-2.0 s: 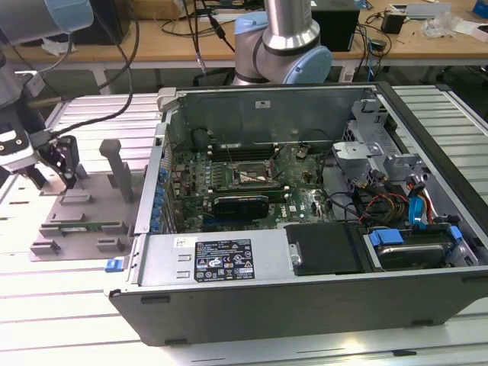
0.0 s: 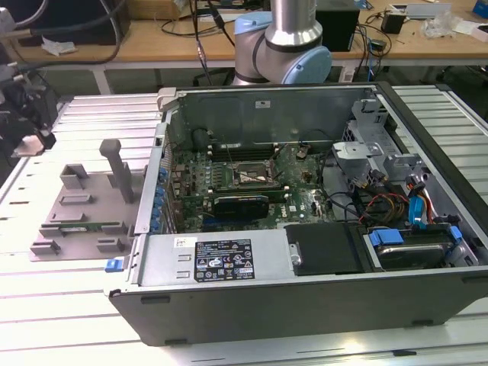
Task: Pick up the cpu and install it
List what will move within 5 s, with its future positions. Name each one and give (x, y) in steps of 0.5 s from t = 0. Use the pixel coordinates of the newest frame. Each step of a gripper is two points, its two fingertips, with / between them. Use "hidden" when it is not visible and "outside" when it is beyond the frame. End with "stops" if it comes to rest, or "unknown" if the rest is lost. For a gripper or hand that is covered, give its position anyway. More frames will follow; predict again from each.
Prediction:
square silver CPU: (29, 146) (21, 134) (15, 123) (13, 119) (11, 114) (19, 114) (29, 114) (36, 114) (49, 114) (62, 114) (75, 113)
gripper: (47, 143)/(18, 144) (41, 132)/(11, 133) (34, 120)/(3, 121) (29, 112)/outside (30, 111)/outside (39, 111)/(7, 112) (49, 111)/(17, 112) (57, 111)/(25, 112) (69, 111)/(37, 112) (84, 111)/(53, 112) (96, 111)/(65, 112)

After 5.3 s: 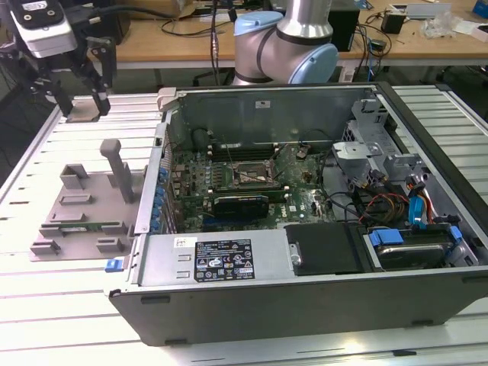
square silver CPU: (83, 113) (96, 112) (106, 112) (121, 112) (136, 111) (148, 111) (158, 110) (168, 110) (180, 109) (189, 109) (197, 108)
gripper: (103, 111)/(72, 112) (116, 111)/(85, 112) (125, 111)/(94, 112) (139, 111)/(108, 112) (153, 111)/(122, 112) (168, 111)/(137, 112) (177, 111)/(146, 112) (187, 111)/(156, 112) (196, 111)/(165, 111) (206, 111)/(175, 111) (214, 110)/(183, 111)

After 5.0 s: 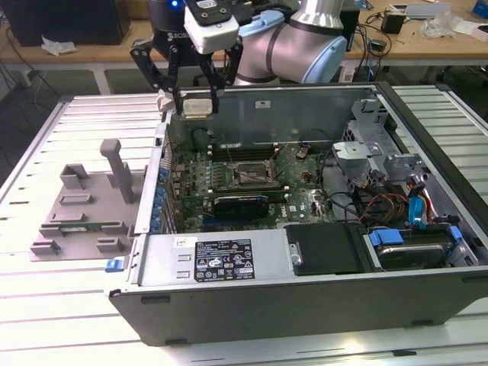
square silver CPU: (197, 108) (206, 108) (214, 108) (220, 108) (230, 107) (240, 107) (241, 109) (242, 114) (244, 119) (245, 124) (246, 129)
gripper: (214, 110)/(183, 111) (222, 110)/(191, 111) (230, 110)/(200, 111) (237, 110)/(207, 111) (245, 110)/(215, 111) (254, 110)/(224, 111) (256, 110)/(226, 111) (258, 116)/(228, 117) (260, 123)/(231, 123) (260, 126)/(232, 127) (260, 132)/(232, 133)

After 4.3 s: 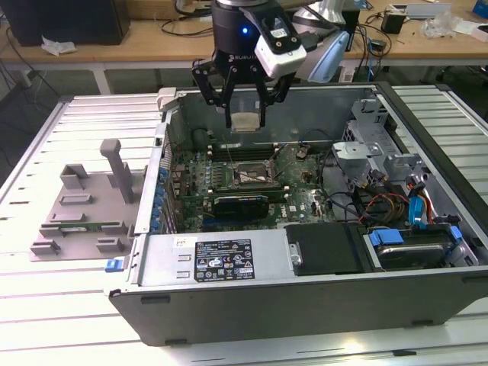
square silver CPU: (245, 122) (246, 127) (247, 132) (249, 136) (250, 140) (251, 143) (251, 144) (251, 146) stops
gripper: (260, 125)/(232, 126) (260, 131)/(232, 131) (261, 136)/(233, 136) (262, 140)/(235, 141) (265, 143)/(238, 144) (265, 145)/(238, 146) (264, 147)/(238, 148) (263, 148)/(238, 149) (263, 150)/(238, 151) stops

